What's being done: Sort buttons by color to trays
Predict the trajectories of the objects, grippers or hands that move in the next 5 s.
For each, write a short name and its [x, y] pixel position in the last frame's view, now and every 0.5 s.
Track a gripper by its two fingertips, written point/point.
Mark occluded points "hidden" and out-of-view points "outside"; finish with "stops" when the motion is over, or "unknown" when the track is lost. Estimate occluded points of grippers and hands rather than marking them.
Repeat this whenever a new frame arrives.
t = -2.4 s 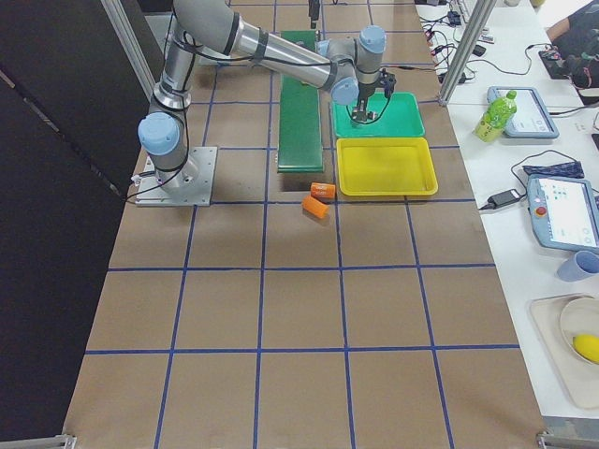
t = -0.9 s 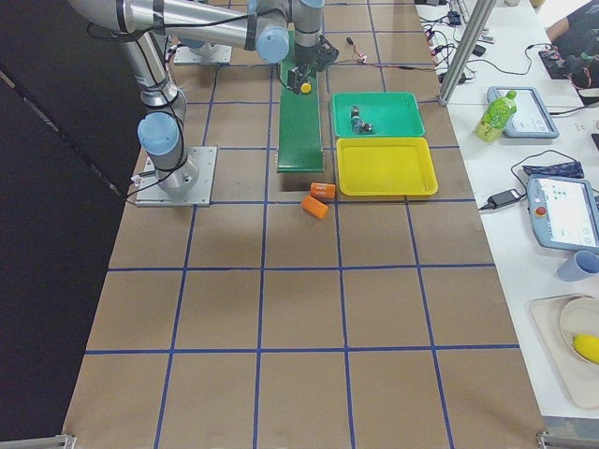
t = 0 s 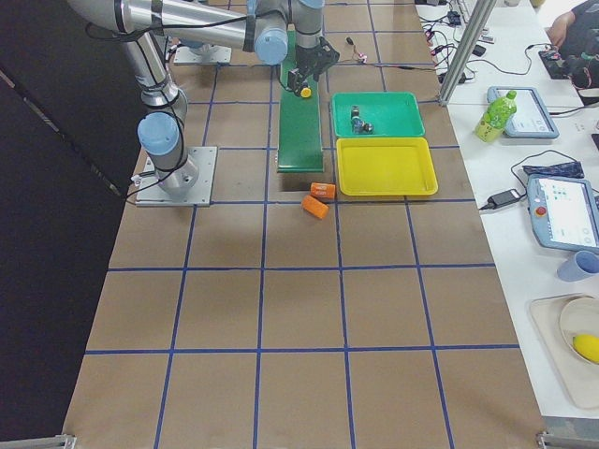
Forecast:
yellow push button: [305, 90] [305, 92] [305, 95] [305, 99] [305, 102] [305, 105] [306, 108] [308, 111] [320, 109] [334, 111] [353, 134]
robot's right gripper: [315, 82]/[297, 95] [317, 83]/[299, 96] [317, 87]/[294, 96] [321, 90]/[298, 96] [322, 95]/[300, 100] [320, 100]/[298, 105] [318, 104]/[297, 108] [312, 108]/[301, 111] [318, 104]/[309, 107] [336, 107]/[328, 111] [360, 139]/[353, 144]

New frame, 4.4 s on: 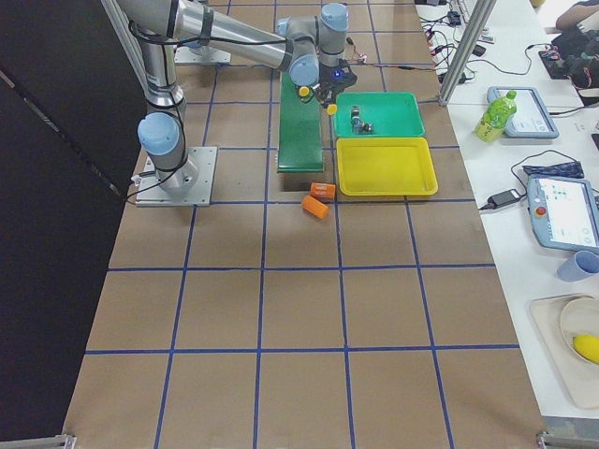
yellow push button: [330, 107] [350, 130] [366, 148] [376, 154] [380, 157] stops
yellow push button: [303, 89] hidden hidden [303, 100] [304, 102] [304, 104] [304, 108] [304, 111] [305, 114] [305, 117] [314, 113]
robot's right gripper: [331, 103]/[322, 106] [356, 134]/[349, 138] [365, 147]/[358, 152] [364, 139]/[348, 151] [341, 112]/[321, 122] [314, 102]/[292, 110] [312, 104]/[290, 112] [314, 106]/[293, 114] [316, 107]/[296, 115] [316, 111]/[296, 118] [314, 110]/[304, 114]

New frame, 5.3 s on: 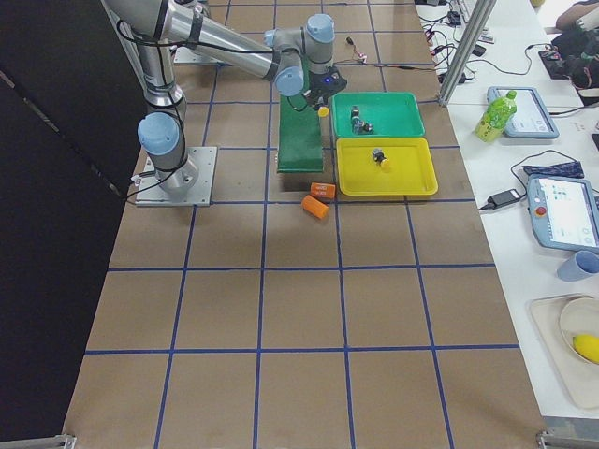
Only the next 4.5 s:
yellow push button: [322, 109] [341, 130] [360, 150] [362, 160] stops
robot's right gripper: [324, 105]/[315, 110] [356, 128]/[348, 135] [366, 146]/[358, 154] [361, 123]/[345, 138] [328, 82]/[318, 101] [300, 65]/[294, 83] [305, 66]/[300, 85] stops

